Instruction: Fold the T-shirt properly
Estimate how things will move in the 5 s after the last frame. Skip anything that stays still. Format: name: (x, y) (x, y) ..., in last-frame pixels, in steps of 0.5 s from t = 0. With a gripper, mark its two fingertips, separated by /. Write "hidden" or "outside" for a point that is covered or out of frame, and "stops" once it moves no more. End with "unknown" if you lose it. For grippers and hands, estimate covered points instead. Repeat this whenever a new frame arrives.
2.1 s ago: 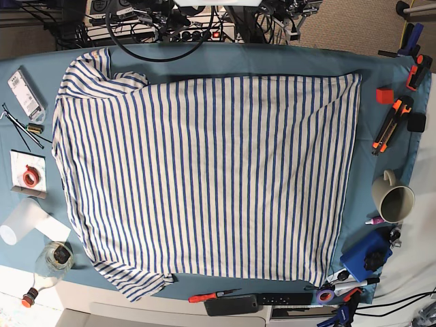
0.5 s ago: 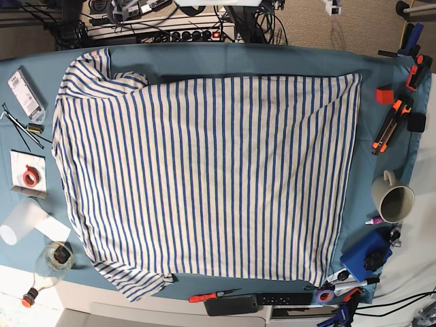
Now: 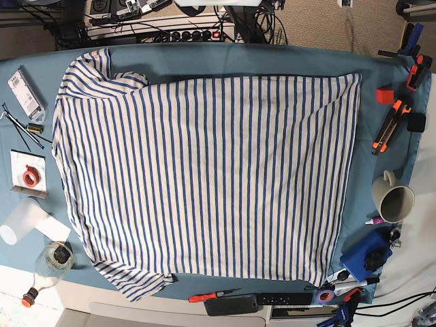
robot's left gripper: outside (340, 2)/(339, 2) (341, 16)/(340, 16) (339, 46)/(338, 45) (352, 69)/(331, 63) (352, 70)/(331, 63) (351, 78)/(331, 72) (351, 78)/(331, 71) (350, 84)/(329, 78) (353, 97)/(333, 94) (359, 94)/(341, 94)
robot's right gripper: outside outside (139, 17)/(139, 17) (137, 44)/(136, 44) (130, 57)/(128, 58) (118, 65)/(100, 68) (46, 76)/(30, 73) (88, 55)/(78, 52) stops

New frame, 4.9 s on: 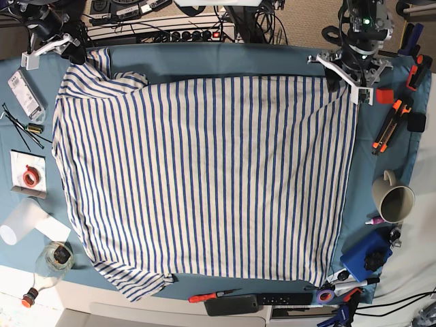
blue and white striped T-shirt: (201, 174) (201, 175) (201, 175) (199, 174) (197, 174) (197, 173) (196, 176) (195, 181) (195, 190) (194, 198) (196, 199)
robot's left gripper: (351, 95)/(332, 94) (358, 91)/(341, 92) (344, 99)/(342, 99) (341, 93)/(339, 93) (342, 94)/(340, 93) (354, 90)/(352, 90) (356, 106)/(354, 105) (360, 115)/(358, 115) (356, 137)/(354, 136) (355, 152)/(353, 152) (353, 173)/(351, 173)
robot's right gripper: (88, 55)/(79, 51) (88, 55)/(79, 51) (84, 52)/(83, 52) (81, 57)/(80, 57) (46, 74)/(46, 74) (41, 82)/(41, 82) (12, 100)/(12, 100) (3, 102)/(3, 102) (24, 123)/(23, 123) (28, 139)/(27, 139) (48, 167)/(47, 167)

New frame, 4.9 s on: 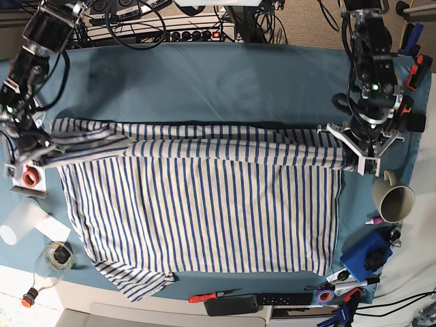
blue and white striped T-shirt: (196, 198) (197, 201) (197, 204) (197, 207) stops
robot's left gripper: (353, 168)/(351, 167) (347, 181)/(346, 181) (345, 197)/(344, 197) (344, 201)/(342, 201) (337, 201)/(335, 201) (338, 202)/(336, 202) (342, 202)/(333, 201) (350, 211)/(328, 211) (343, 197)/(320, 197) (344, 175)/(323, 175) (337, 175)/(323, 175)
robot's right gripper: (46, 159)/(46, 158) (52, 183)/(52, 183) (59, 197)/(59, 197) (53, 199)/(52, 198) (55, 200)/(54, 200) (54, 208)/(53, 208) (58, 211)/(51, 208) (34, 226)/(26, 223) (54, 209)/(42, 205) (50, 196)/(38, 192) (32, 190)/(21, 183)

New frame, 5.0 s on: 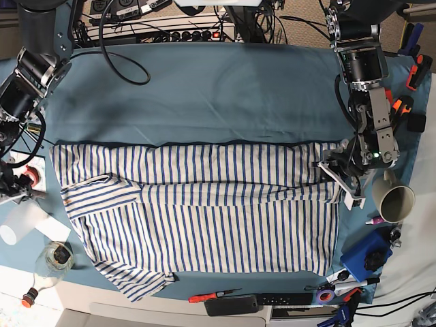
blue and white striped T-shirt: (198, 208) (198, 208) (198, 208) (198, 208) (198, 208) (198, 207) (199, 201) (200, 196) (202, 183) (206, 159) (205, 146)
robot's left gripper: (337, 175)/(323, 175) (334, 174)/(324, 175) (334, 174)/(324, 175) (333, 174)/(322, 174) (332, 174)/(322, 174) (327, 172)/(325, 172) (328, 168)/(325, 168) (338, 165)/(336, 165) (347, 135)/(344, 135) (367, 116)/(364, 116) (367, 109)/(364, 109)
robot's right gripper: (32, 190)/(21, 183) (54, 168)/(44, 162) (65, 160)/(54, 156) (54, 165)/(43, 159) (78, 164)/(68, 159) (75, 161)/(74, 160) (69, 156)/(68, 155) (57, 162)/(55, 162) (48, 136)/(47, 135) (55, 107)/(53, 107) (54, 91)/(52, 91)

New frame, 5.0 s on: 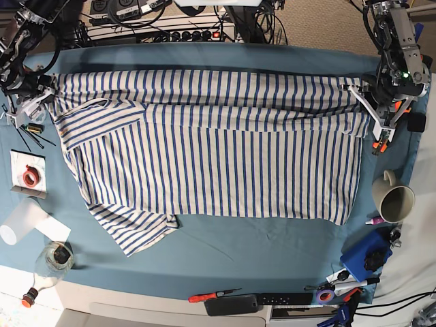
robot's left gripper: (367, 109)/(364, 109) (371, 106)/(362, 105) (389, 116)/(376, 114) (391, 105)/(377, 104) (401, 126)/(387, 126) (395, 164)/(380, 164) (381, 190)/(368, 190) (370, 204)/(357, 203) (344, 205)/(332, 202) (352, 206)/(340, 205) (352, 203)/(340, 202)
robot's right gripper: (54, 91)/(52, 91) (54, 92)/(51, 91) (57, 92)/(51, 90) (57, 81)/(46, 78) (9, 108)/outside (21, 138)/(8, 134) (43, 166)/(29, 165) (45, 192)/(33, 188) (62, 195)/(48, 193) (62, 195)/(48, 193) (57, 212)/(45, 209)

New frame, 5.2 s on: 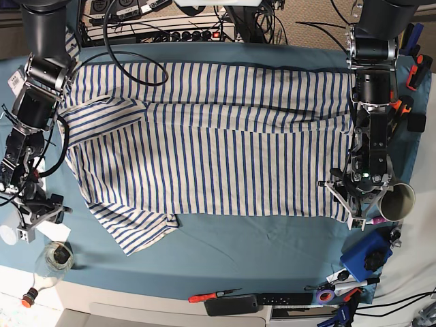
robot's right gripper: (64, 213)/(51, 210) (88, 196)/(75, 194) (91, 191)/(87, 191) (85, 198)/(84, 198) (90, 186)/(90, 186) (113, 157)/(112, 157) (120, 136)/(119, 136) (127, 143)/(120, 145) (92, 191)/(77, 191) (104, 192)/(92, 187) (126, 194)/(114, 190)

